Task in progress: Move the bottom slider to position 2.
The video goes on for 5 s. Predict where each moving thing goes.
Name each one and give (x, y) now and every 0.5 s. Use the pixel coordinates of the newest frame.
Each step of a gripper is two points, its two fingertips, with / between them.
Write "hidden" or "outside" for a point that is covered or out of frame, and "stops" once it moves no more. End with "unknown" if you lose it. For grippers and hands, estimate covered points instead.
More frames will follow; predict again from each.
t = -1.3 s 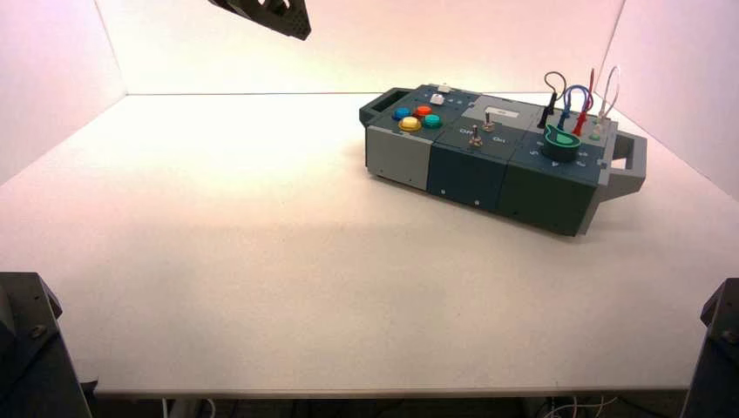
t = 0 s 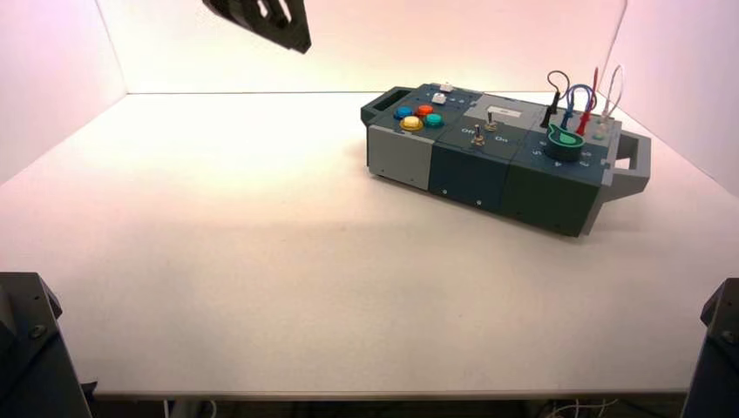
black robot gripper: (303, 53)/(308, 47) (358, 16)/(364, 13) (398, 43)/(403, 41) (438, 69)/(442, 69) (450, 85)/(454, 85) (458, 100)/(462, 100) (450, 105)/(455, 105) (445, 100)/(449, 100) (433, 78)/(437, 78) (408, 66)/(412, 66) outside

